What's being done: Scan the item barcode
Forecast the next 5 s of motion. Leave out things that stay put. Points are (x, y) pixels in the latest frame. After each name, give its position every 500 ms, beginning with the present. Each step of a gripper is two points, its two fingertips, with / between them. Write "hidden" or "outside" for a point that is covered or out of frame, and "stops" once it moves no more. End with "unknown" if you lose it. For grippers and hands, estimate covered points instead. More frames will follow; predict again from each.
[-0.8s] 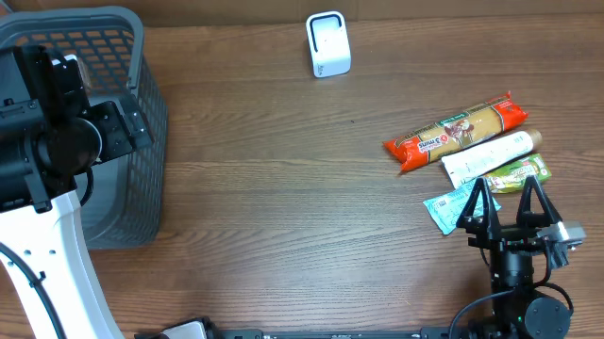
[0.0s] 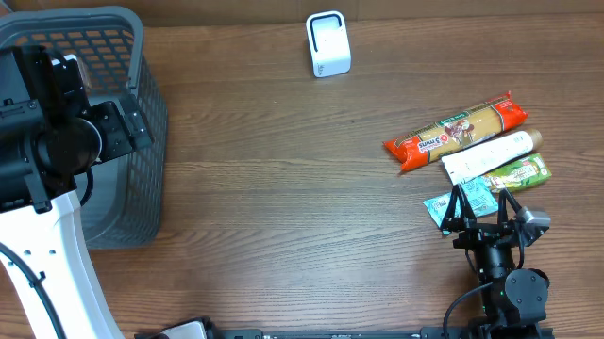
robot's left gripper: (79, 145)/(140, 120) (79, 145)/(139, 120) (79, 145)/(140, 120) (79, 145)/(139, 120) (82, 144)/(143, 121) (95, 160)/(167, 145) (90, 200)/(171, 197) (82, 216)/(165, 214) (96, 191)/(182, 204) (158, 180)/(224, 193) (202, 191)/(250, 197)

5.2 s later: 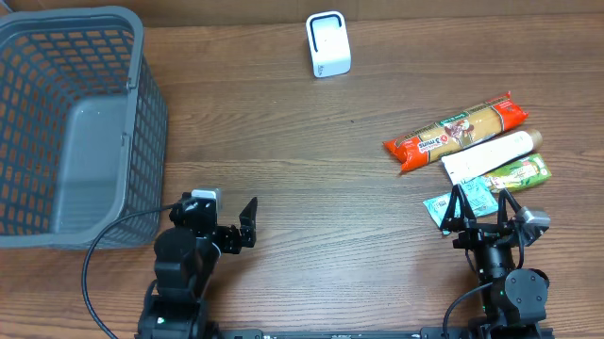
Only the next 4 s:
robot's left gripper: (202, 197)/(249, 201) (185, 221)/(231, 216) (185, 227)/(230, 222) (183, 223)/(229, 218) (166, 211)/(215, 202) stops

